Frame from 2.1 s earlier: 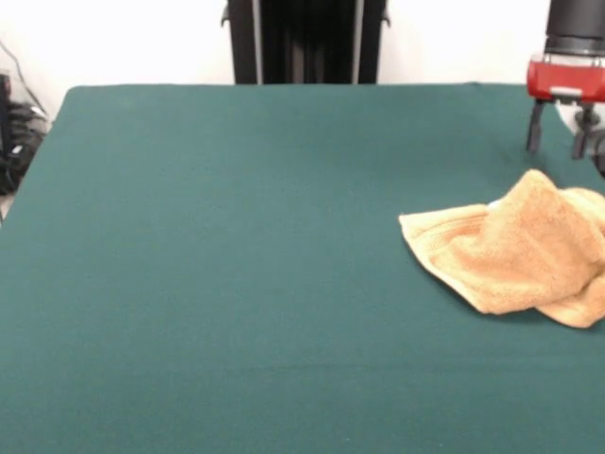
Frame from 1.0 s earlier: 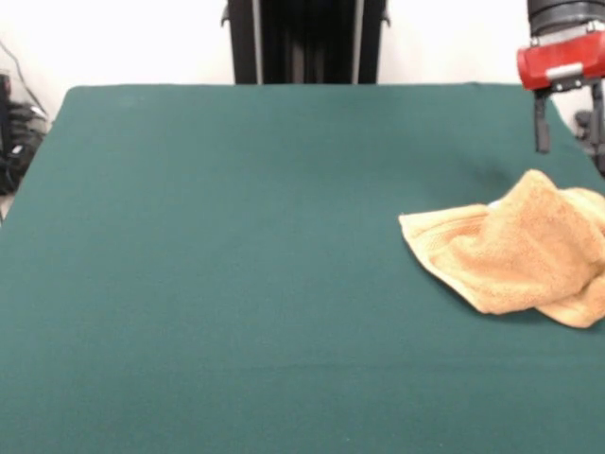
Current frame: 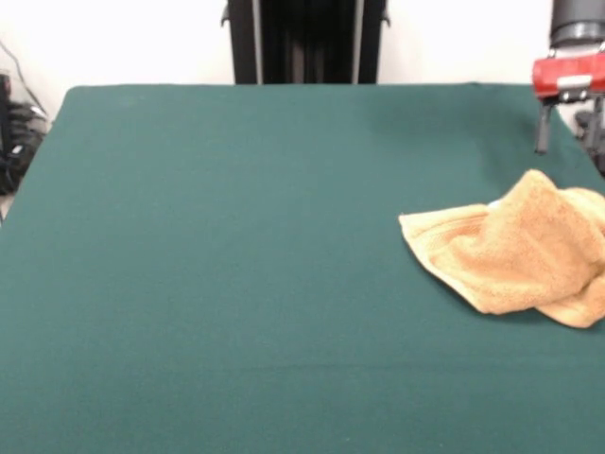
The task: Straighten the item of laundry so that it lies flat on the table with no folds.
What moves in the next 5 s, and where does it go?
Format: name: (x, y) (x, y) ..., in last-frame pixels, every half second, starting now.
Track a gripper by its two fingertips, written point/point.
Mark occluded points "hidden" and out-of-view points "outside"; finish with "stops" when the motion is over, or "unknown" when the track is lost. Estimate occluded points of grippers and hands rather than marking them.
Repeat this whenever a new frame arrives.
orange towel: (522, 251) (522, 251) (521, 252) (521, 252) (521, 252) (521, 252) (521, 253) (521, 253) (521, 253) (521, 253) (534, 256)
red robot gripper with black fingers: (541, 152)/(591, 149) (455, 196)/(497, 200) (437, 206)/(479, 211) (440, 208)/(482, 211) (441, 212)/(486, 212) (441, 214)/(486, 212) (441, 211)/(488, 209) (448, 188)/(501, 188) (435, 185)/(489, 186) (428, 201)/(481, 201) (473, 229)/(527, 224)

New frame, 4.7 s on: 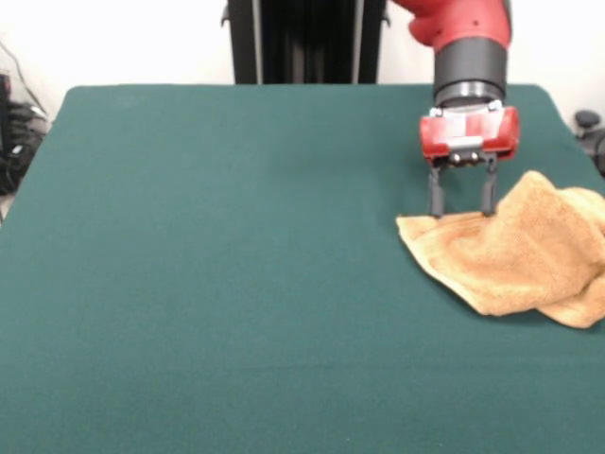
orange towel: (521, 253) (542, 258) (553, 260) (547, 266) (546, 269) (546, 270) (546, 270) (545, 272) stops
red robot gripper with black fingers: (436, 216)/(489, 215) (498, 238)/(553, 230) (535, 246)/(590, 233) (531, 262)/(583, 248) (527, 268)/(581, 261) (524, 268)/(580, 270) (523, 263)/(579, 271) (520, 263)/(575, 273) (524, 267)/(562, 274) (525, 271)/(551, 276) (522, 272)/(549, 277)

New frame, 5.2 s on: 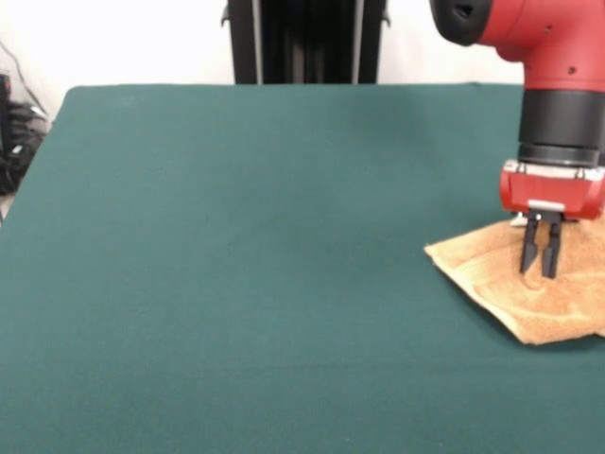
orange towel: (541, 272) (539, 268) (539, 246) (528, 241) (520, 236) (487, 224) (443, 204) (419, 183) (420, 179) (422, 177) (432, 175)
red robot gripper with black fingers: (523, 272)/(549, 277) (518, 264)/(544, 269) (523, 239)/(548, 243) (501, 234)/(525, 238) (487, 231)/(511, 235) (439, 223)/(462, 227) (384, 203)/(404, 207) (361, 179)/(380, 184) (353, 175)/(389, 181) (353, 171)/(394, 178) (367, 170)/(408, 176)

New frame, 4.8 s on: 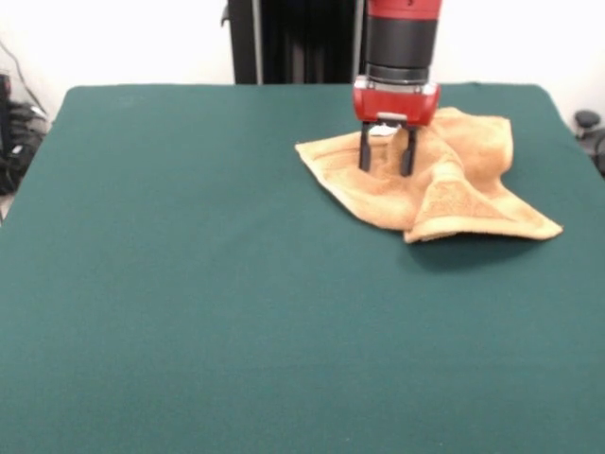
orange towel: (430, 175) (437, 175) (437, 175) (437, 175) (437, 175) (439, 175) (440, 175) (440, 175) (453, 175) (501, 160) (523, 147)
red robot gripper with black fingers: (364, 169)/(406, 175) (372, 172)/(413, 178) (372, 172)/(412, 178) (373, 172)/(411, 179) (373, 172)/(409, 183) (377, 172)/(409, 187) (378, 172)/(407, 189) (380, 172)/(406, 191) (395, 170)/(422, 188) (452, 146)/(478, 161) (481, 121)/(509, 137)

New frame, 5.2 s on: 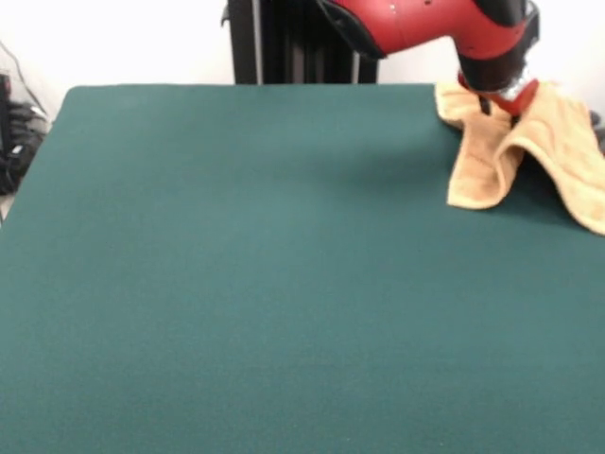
orange towel: (527, 144) (529, 141) (529, 140) (529, 140) (529, 140) (529, 140) (529, 140) (530, 140) (531, 138) (533, 132) (534, 131)
red robot gripper with black fingers: (487, 113)/(514, 130) (487, 102)/(518, 117) (485, 87)/(520, 102) (471, 68)/(506, 90) (458, 113)/(498, 133) (447, 196)/(492, 206) (441, 218)/(486, 226) (442, 218)/(488, 225) (457, 211)/(503, 218) (500, 189)/(544, 195) (505, 186)/(548, 193)

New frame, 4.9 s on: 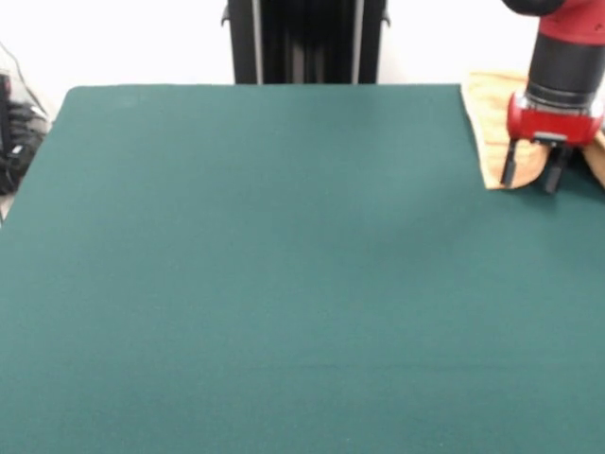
red robot gripper with black fingers: (506, 185)/(549, 192) (502, 189)/(545, 196) (500, 190)/(544, 196) (472, 196)/(519, 203) (404, 206)/(446, 217) (408, 207)/(452, 216) (409, 205)/(451, 216) (421, 185)/(461, 193) (427, 177)/(468, 183) (441, 158)/(484, 162) (425, 143)/(470, 147)

